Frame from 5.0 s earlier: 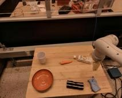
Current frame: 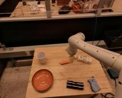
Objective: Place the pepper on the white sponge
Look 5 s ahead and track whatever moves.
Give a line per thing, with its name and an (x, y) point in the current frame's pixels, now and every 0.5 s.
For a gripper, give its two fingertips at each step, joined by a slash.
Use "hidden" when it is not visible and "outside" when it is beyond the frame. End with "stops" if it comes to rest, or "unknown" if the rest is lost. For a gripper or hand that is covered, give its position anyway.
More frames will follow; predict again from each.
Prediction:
robot's right gripper: (70, 63)/(65, 53) (70, 64)/(65, 54) (69, 65)/(64, 55) (68, 66)/(63, 56) (67, 66)/(62, 56) (67, 66)/(61, 57) (66, 66)/(61, 57) (66, 66)/(60, 57) (66, 66)/(60, 58) (66, 66)/(61, 58) (65, 65)/(62, 60)

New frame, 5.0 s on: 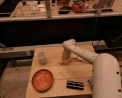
orange pepper: (66, 62) (68, 64) (71, 65) (73, 66) (76, 68) (78, 69) (81, 71) (83, 72) (86, 73) (88, 75) (91, 76)
robot's right gripper: (65, 65)/(62, 60) (65, 62)/(64, 61) (67, 62)/(67, 61) (71, 63)/(71, 63) (74, 65)/(73, 64) (77, 66)/(76, 66) (79, 68)/(79, 68) (83, 71)/(82, 70) (86, 73)/(85, 72) (88, 75)/(87, 74) (90, 78)/(89, 77)

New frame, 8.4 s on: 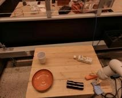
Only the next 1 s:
orange pepper: (91, 77) (93, 80) (93, 80)

